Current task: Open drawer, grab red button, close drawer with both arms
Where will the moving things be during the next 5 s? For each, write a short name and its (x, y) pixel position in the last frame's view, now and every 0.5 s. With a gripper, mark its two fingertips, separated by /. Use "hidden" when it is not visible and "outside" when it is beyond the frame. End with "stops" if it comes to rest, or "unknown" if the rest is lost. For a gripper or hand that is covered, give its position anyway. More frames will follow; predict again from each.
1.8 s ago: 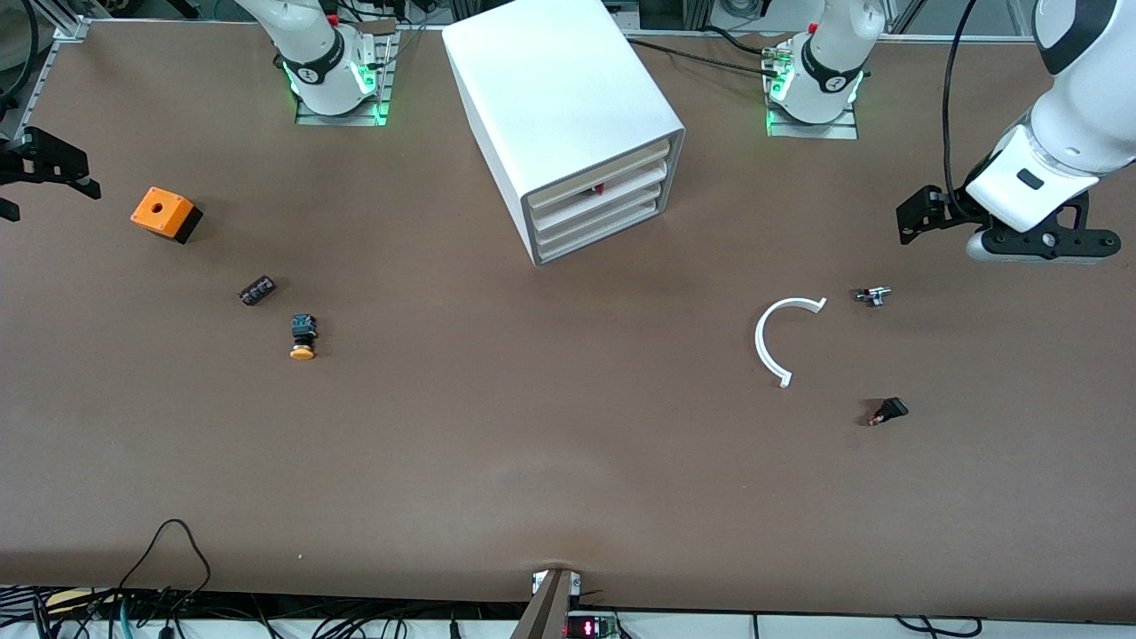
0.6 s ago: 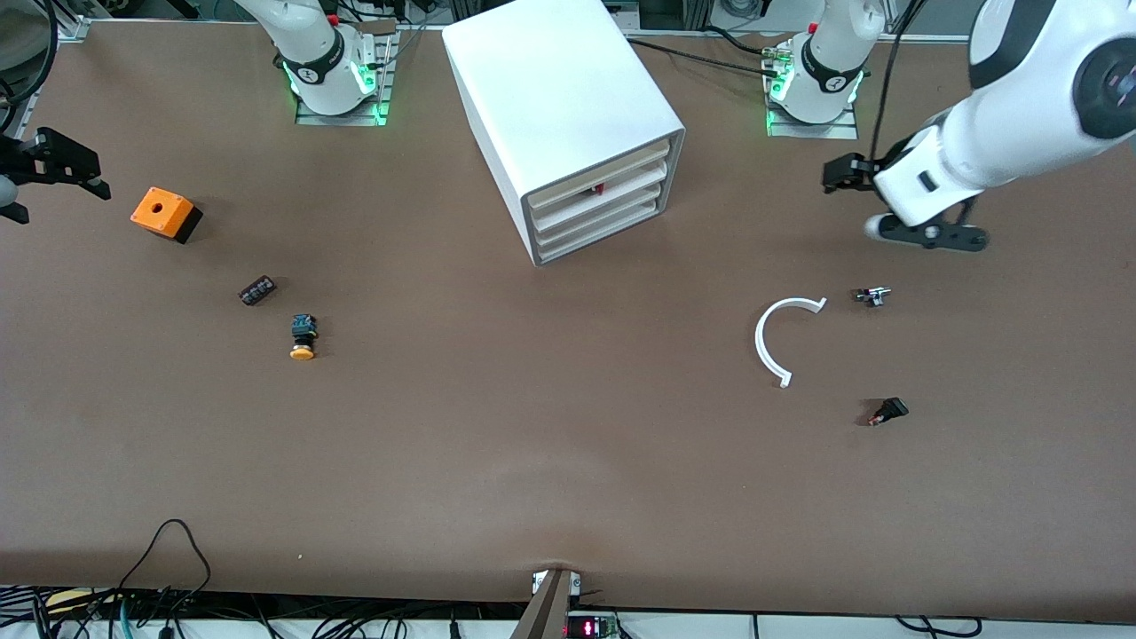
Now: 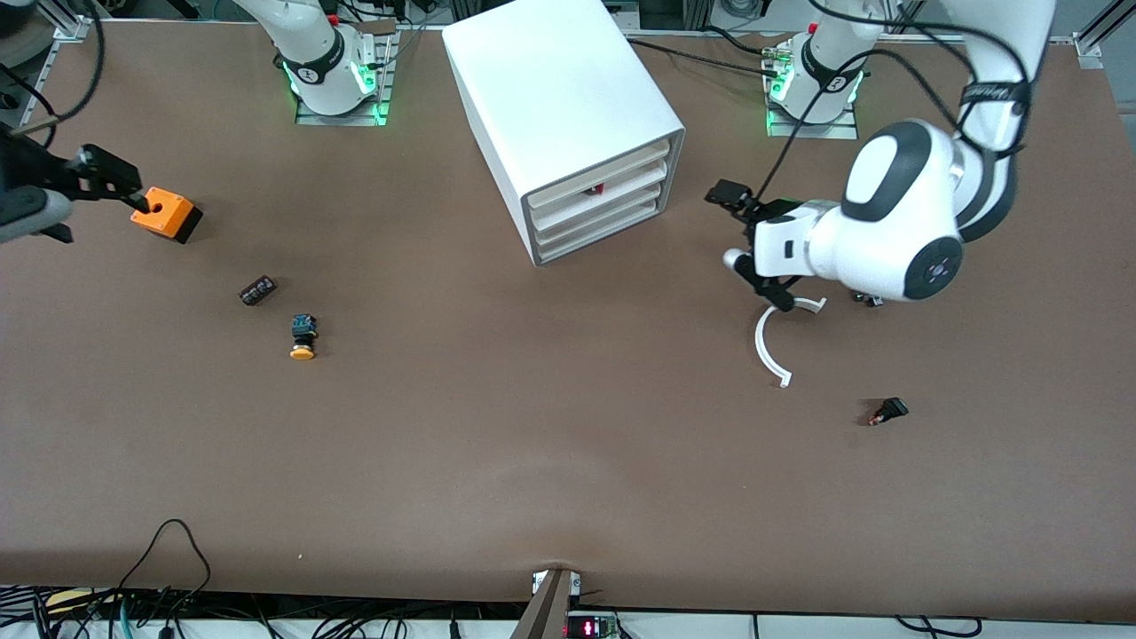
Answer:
white drawer: (572, 130) (572, 130) (572, 130) (572, 130) (572, 130) (572, 130) (572, 130) (577, 140) (596, 179) (616, 218) (616, 218)
red push button: (582, 186) (582, 186) (582, 186) (582, 186) (582, 186) (582, 186) (582, 186) (587, 194) (606, 225) (625, 256) (625, 256)
robot's left gripper: (708, 195)/(742, 227) (664, 219)/(676, 251) (650, 216)/(652, 238) (636, 200)/(636, 219) (636, 191)/(635, 206) (625, 184)/(624, 198) (624, 186)/(624, 190) (625, 191)/(625, 196) (642, 221)/(641, 226) (669, 260)/(669, 264) (682, 267)/(682, 283)
robot's right gripper: (72, 235)/(144, 209) (112, 272)/(181, 243) (172, 287)/(234, 253) (188, 288)/(248, 252) (208, 289)/(264, 252) (218, 304)/(270, 261) (252, 332)/(298, 284) (290, 335)/(333, 283) (307, 341)/(347, 290) (342, 343)/(376, 289) (407, 336)/(429, 280)

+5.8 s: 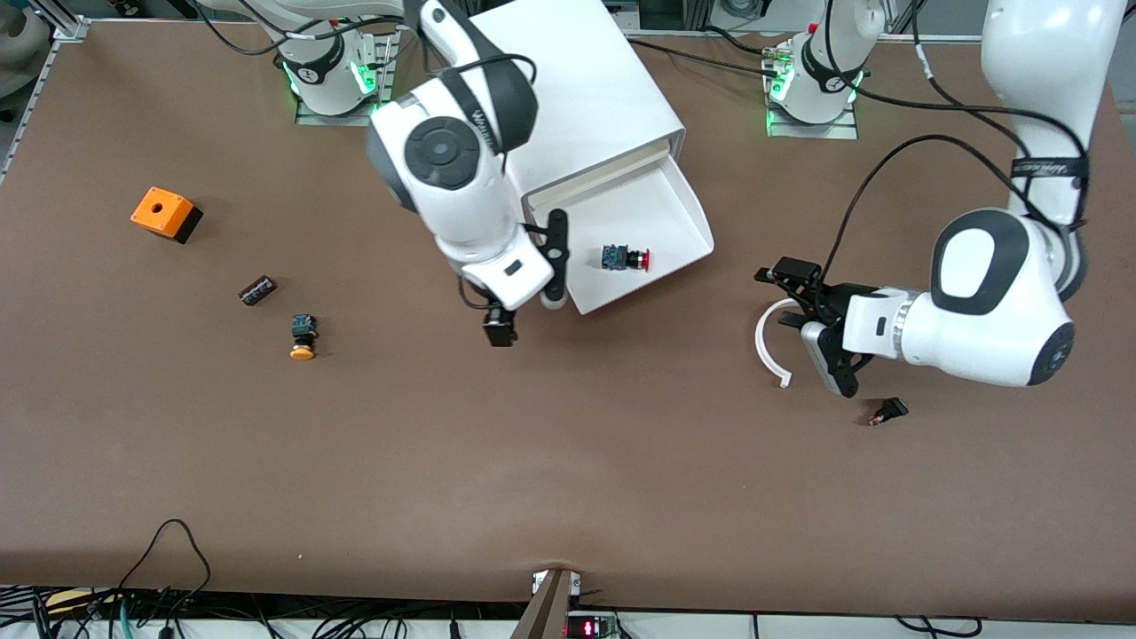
robot's left gripper: (757, 275)/(777, 315) (805, 282)/(848, 320) (869, 287)/(933, 324) (914, 301)/(989, 318) (926, 281)/(1002, 294) (912, 254)/(984, 266) (931, 251)/(1002, 260) (928, 243)/(999, 251) stops
robot's right gripper: (506, 339)/(511, 284) (571, 311)/(569, 260) (609, 280)/(603, 232) (610, 284)/(606, 237) (619, 273)/(618, 225) (623, 265)/(626, 218) (617, 269)/(619, 222) stops

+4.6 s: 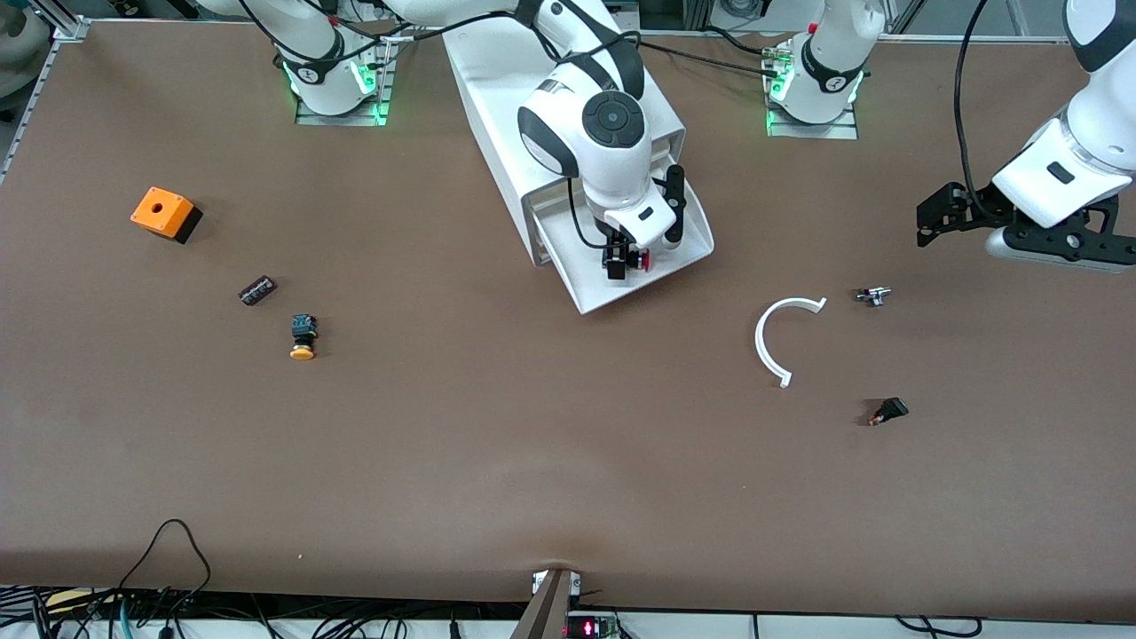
red push button: (625, 257) (625, 257) (626, 257) (627, 257) (627, 257) (627, 257) (625, 258) (623, 257) (622, 248) (618, 235) (606, 223)
robot's left gripper: (922, 241)/(994, 251) (920, 241)/(992, 251) (920, 241)/(992, 251) (916, 241)/(988, 251) (915, 241)/(987, 251) (914, 241)/(986, 252) (914, 242)/(986, 252) (915, 242)/(986, 251) (915, 243)/(986, 251) (915, 243)/(985, 242) (885, 266)/(947, 256)
robot's right gripper: (616, 274)/(620, 227) (616, 277)/(619, 232) (616, 274)/(619, 239) (617, 272)/(619, 242) (619, 270)/(621, 244) (620, 269)/(622, 245) (620, 268)/(621, 248) (615, 268)/(617, 248) (619, 259)/(621, 239) (627, 246)/(628, 225) (599, 236)/(604, 213)

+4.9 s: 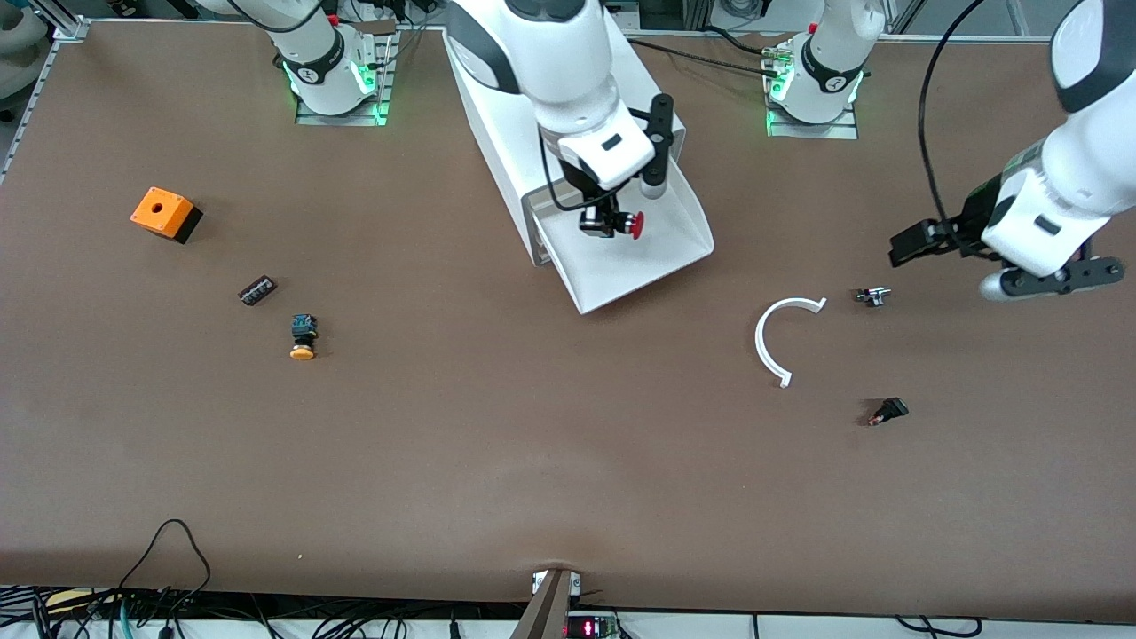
white drawer: (616, 218) (616, 218) (616, 218) (616, 218) (616, 218) (611, 210) (600, 190) (590, 173) (575, 141) (572, 130) (572, 130)
red push button: (614, 224) (560, 230) (481, 249) (410, 272) (362, 289) (320, 305) (329, 324) (351, 327) (369, 328) stops
robot's left gripper: (895, 260)/(958, 251) (827, 319)/(882, 304) (743, 350)/(795, 335) (675, 337)/(726, 326) (632, 321)/(680, 306) (617, 296)/(665, 284) (605, 275)/(653, 266) (597, 263)/(645, 255) (585, 235)/(632, 229) (578, 223)/(625, 216) (578, 220)/(625, 213)
robot's right gripper: (607, 237)/(611, 214) (552, 240)/(560, 216) (480, 249)/(494, 226) (396, 278)/(417, 259) (361, 286)/(386, 275) (308, 313)/(333, 307) (326, 336)/(348, 331) (343, 329)/(364, 325) (359, 331)/(378, 327) (355, 333)/(383, 326) (336, 334)/(385, 322)

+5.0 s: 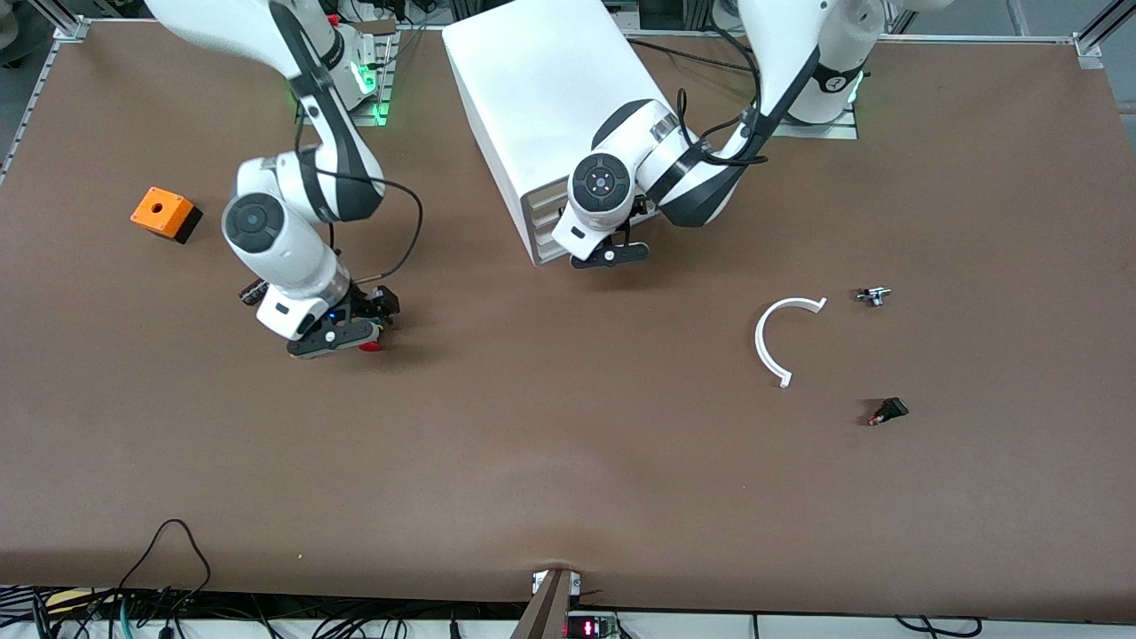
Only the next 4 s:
robot's left gripper: (578, 220)/(625, 213) (598, 243)/(648, 235) (682, 277)/(738, 279) (793, 286)/(860, 293) (896, 276)/(970, 275) (926, 260)/(992, 262) (918, 235)/(987, 241) stops
robot's right gripper: (336, 335)/(386, 323) (301, 312)/(357, 298) (164, 304)/(230, 295) (67, 293)/(140, 283) (13, 262)/(96, 245) outside/(84, 226) (8, 232)/(90, 214) (15, 228)/(96, 209) (11, 222)/(91, 204)

